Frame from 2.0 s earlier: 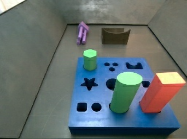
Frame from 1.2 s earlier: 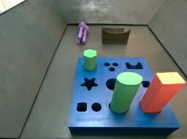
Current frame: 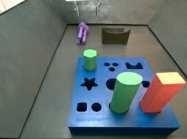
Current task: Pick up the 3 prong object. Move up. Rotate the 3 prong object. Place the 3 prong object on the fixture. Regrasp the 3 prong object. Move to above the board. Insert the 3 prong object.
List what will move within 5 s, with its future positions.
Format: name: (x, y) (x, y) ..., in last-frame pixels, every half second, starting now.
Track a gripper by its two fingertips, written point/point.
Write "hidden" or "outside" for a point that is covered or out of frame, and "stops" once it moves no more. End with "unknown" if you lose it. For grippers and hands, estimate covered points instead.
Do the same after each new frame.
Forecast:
purple 3 prong object: (83, 32) (83, 32) (83, 32) (83, 32) (83, 32) (81, 33) (80, 33) (79, 32) (81, 26) (82, 19) (79, 17)
gripper: (97, 16)/(80, 17) (93, 21)/(78, 21) (92, 26)/(77, 27) (89, 30)/(75, 31) (90, 32)/(75, 33) (85, 33)/(79, 33) (85, 33)/(78, 33) (85, 32)/(78, 32) (85, 25)/(78, 25) (88, 20)/(80, 21) (88, 17)/(80, 17)

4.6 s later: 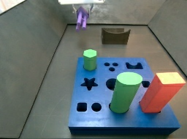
purple 3 prong object: (82, 18) (79, 17) (75, 15) (73, 15) (72, 14) (73, 12) (76, 11) (78, 10) (81, 10) (83, 11) (84, 12)
gripper: (88, 19)/(80, 19) (88, 17)/(80, 17) (87, 18)/(81, 17) (86, 18)/(82, 16) (85, 18)/(83, 16) (84, 18)/(84, 16) (82, 18)/(85, 16) (81, 18)/(86, 16) (81, 18)/(87, 16) stops

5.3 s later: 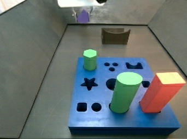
purple 3 prong object: (84, 16) (84, 23) (84, 27) (84, 29) stops
gripper: (80, 22)/(87, 21) (80, 29)/(87, 29) (80, 33)/(87, 33) (81, 35)/(87, 34) (77, 31)/(92, 31) (76, 25)/(92, 24) (76, 22)/(92, 20) (77, 24)/(91, 21) (78, 25)/(89, 20) (81, 26)/(86, 20) (84, 26)/(84, 20)

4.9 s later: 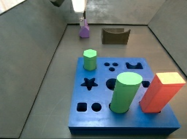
gripper: (83, 26)/(84, 20) (86, 25)/(82, 20) (89, 25)/(79, 21) (91, 24)/(77, 21) (92, 23)/(76, 22) (92, 23)/(75, 24) (91, 29)/(76, 29) (91, 33)/(76, 33) (91, 35)/(76, 35) stops

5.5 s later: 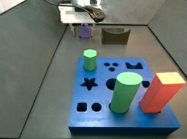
purple 3 prong object: (84, 30) (84, 30) (84, 30) (84, 30) (84, 28) (84, 24) (84, 19) (84, 13) (83, 8) (83, 2) hidden
gripper: (91, 36)/(76, 36) (91, 36)/(76, 36) (91, 36)/(76, 36) (91, 36)/(76, 36) (87, 36)/(80, 36) (87, 30)/(80, 30) (88, 24)/(80, 25) (88, 18)/(80, 19) (88, 12)/(80, 13) (87, 5)/(79, 6) outside

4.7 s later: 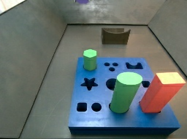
purple 3 prong object: (82, 0) hidden hidden hidden (110, 0) (118, 3) (118, 6) (118, 11) (117, 23) (117, 24) (117, 29)
gripper: (87, 2)/(79, 2) outside outside outside (115, 3)/(105, 4) (125, 7)/(116, 7) (125, 6)/(115, 6) (124, 12)/(115, 11) (122, 27)/(114, 27) (122, 29)/(114, 29) (128, 27)/(109, 27)

